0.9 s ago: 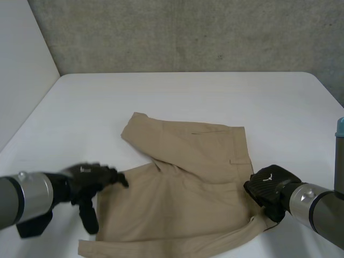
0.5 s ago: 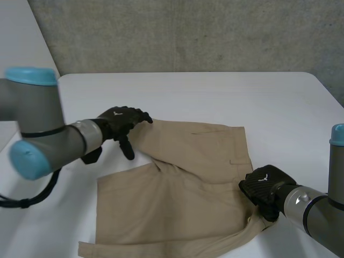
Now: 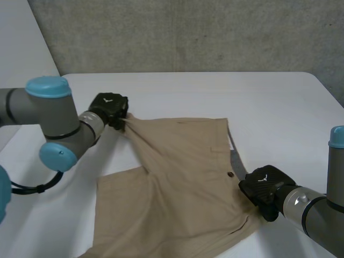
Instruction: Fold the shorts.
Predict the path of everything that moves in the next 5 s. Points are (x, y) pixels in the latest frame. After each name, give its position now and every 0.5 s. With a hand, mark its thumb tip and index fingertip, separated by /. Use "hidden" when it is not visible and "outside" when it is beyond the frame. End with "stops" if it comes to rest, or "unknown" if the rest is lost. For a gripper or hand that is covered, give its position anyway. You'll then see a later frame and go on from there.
khaki shorts: (172, 193) (167, 197) (166, 197) (166, 197) (165, 196) (164, 195) (164, 194) (163, 194) (162, 195) (158, 193) (153, 178)
left black-gloved robot hand: (122, 127)/(126, 116) (127, 113)/(130, 105) (132, 117)/(139, 94) (137, 120)/(149, 84) (125, 149)/(134, 112) (109, 185)/(114, 149) (108, 171)/(112, 145) (97, 155)/(101, 139) (87, 153)/(91, 142) (90, 175)/(98, 148) (113, 222)/(124, 170)
right black-gloved robot hand: (262, 213)/(253, 203) (261, 212)/(252, 203) (261, 215)/(251, 205) (261, 217)/(251, 207) (259, 216)/(249, 206) (257, 214)/(247, 204) (256, 214)/(247, 203) (256, 214)/(247, 203) (254, 214)/(245, 203) (246, 201)/(238, 191) (239, 167)/(235, 157)

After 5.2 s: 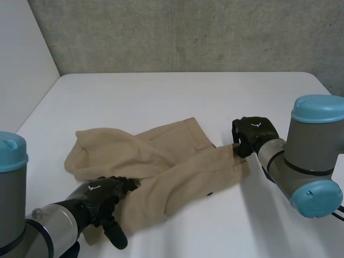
khaki shorts: (152, 170) (150, 176) (151, 171) (151, 166) (151, 160) (174, 129) (191, 107) (182, 122) (185, 154) (187, 195) (184, 196)
left black-gloved robot hand: (123, 246)/(135, 188) (103, 225)/(107, 205) (99, 206)/(103, 188) (96, 188)/(100, 171) (93, 169)/(96, 154) (97, 102)/(100, 90) (102, 65)/(105, 55) (110, 145)/(113, 135) (113, 209)/(119, 192) (108, 243)/(116, 225) (121, 177)/(132, 135)
right black-gloved robot hand: (238, 153)/(236, 142) (241, 157)/(238, 147) (244, 154)/(240, 143) (247, 152)/(241, 139) (250, 149)/(242, 135) (266, 101)/(259, 87) (274, 76)/(269, 61) (255, 139)/(249, 126) (264, 191)/(257, 181) (296, 236)/(283, 221) (282, 221)/(272, 209)

